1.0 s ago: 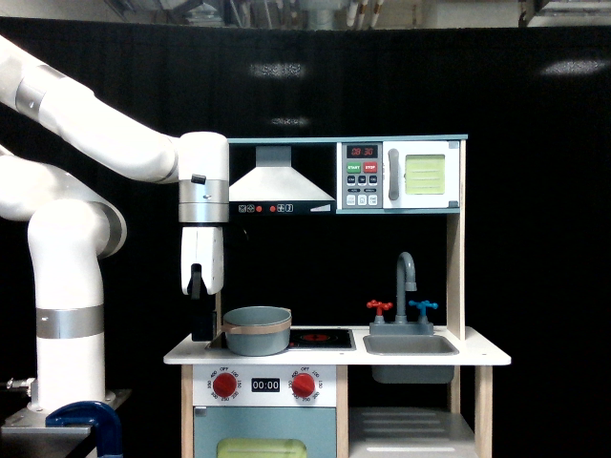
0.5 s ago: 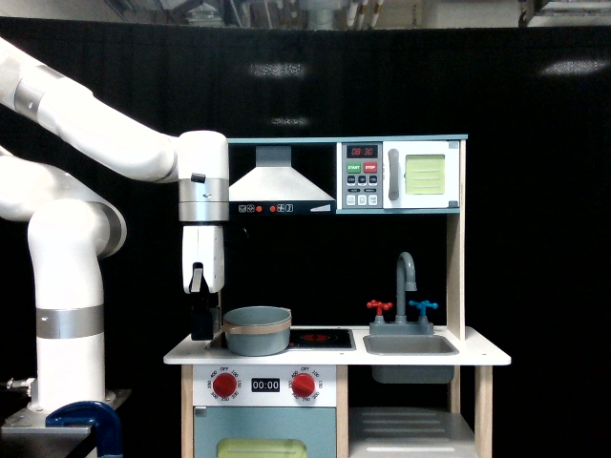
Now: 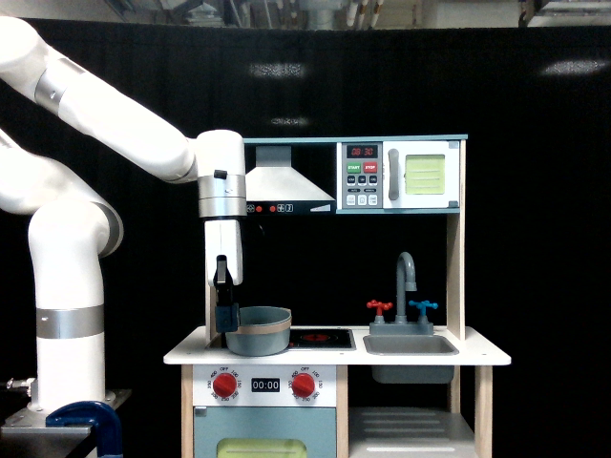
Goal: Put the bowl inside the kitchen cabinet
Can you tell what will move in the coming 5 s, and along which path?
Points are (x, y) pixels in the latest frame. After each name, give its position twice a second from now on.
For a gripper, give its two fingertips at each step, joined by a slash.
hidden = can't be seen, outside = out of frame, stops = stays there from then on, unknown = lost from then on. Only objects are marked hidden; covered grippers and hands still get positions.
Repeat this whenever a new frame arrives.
gray-blue pot: (257, 331) (257, 331) (257, 331) (257, 331) (257, 331) (257, 331) (257, 331) (257, 331) (257, 331) (255, 329) (264, 317)
gripper: (230, 319)/(227, 327) (247, 303)/(249, 318) (246, 305)/(260, 332) (250, 303)/(260, 332) (255, 305)/(262, 335) (255, 309)/(265, 339) (251, 313)/(265, 342) (254, 313)/(266, 343) (261, 331)/(263, 337) (265, 337)/(265, 337) (275, 323)/(275, 323)

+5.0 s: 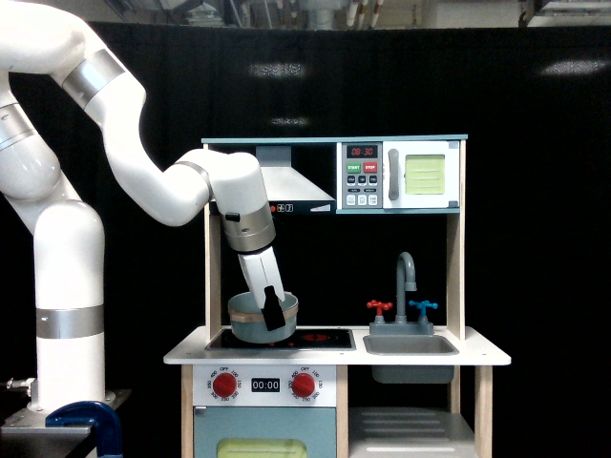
gray-blue pot: (264, 317) (281, 326) (312, 365) (343, 405) (374, 444) (382, 437) (389, 430) (396, 424) (393, 427) (396, 436) (396, 436)
gripper: (275, 323)/(275, 323) (293, 342)/(293, 342) (308, 396)/(308, 396) (358, 431)/(358, 431) (393, 456)/(393, 456) (414, 448)/(414, 448) (418, 441)/(418, 441) (416, 439)/(416, 439) (413, 442)/(413, 442) (403, 423)/(421, 455) (402, 416)/(426, 455)

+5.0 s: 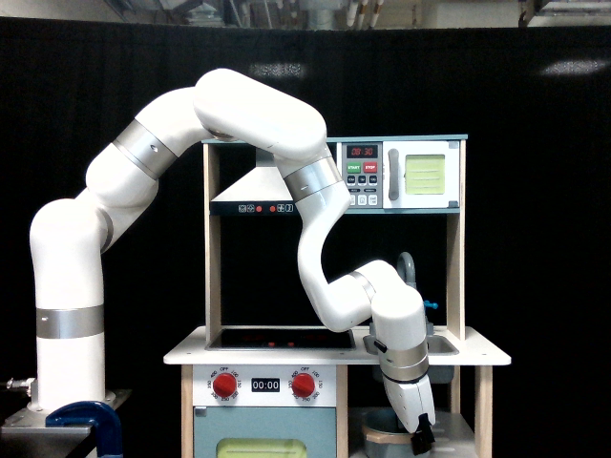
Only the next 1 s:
gripper: (402, 416)/(426, 455) (403, 410)/(426, 449) (398, 404)/(422, 445)

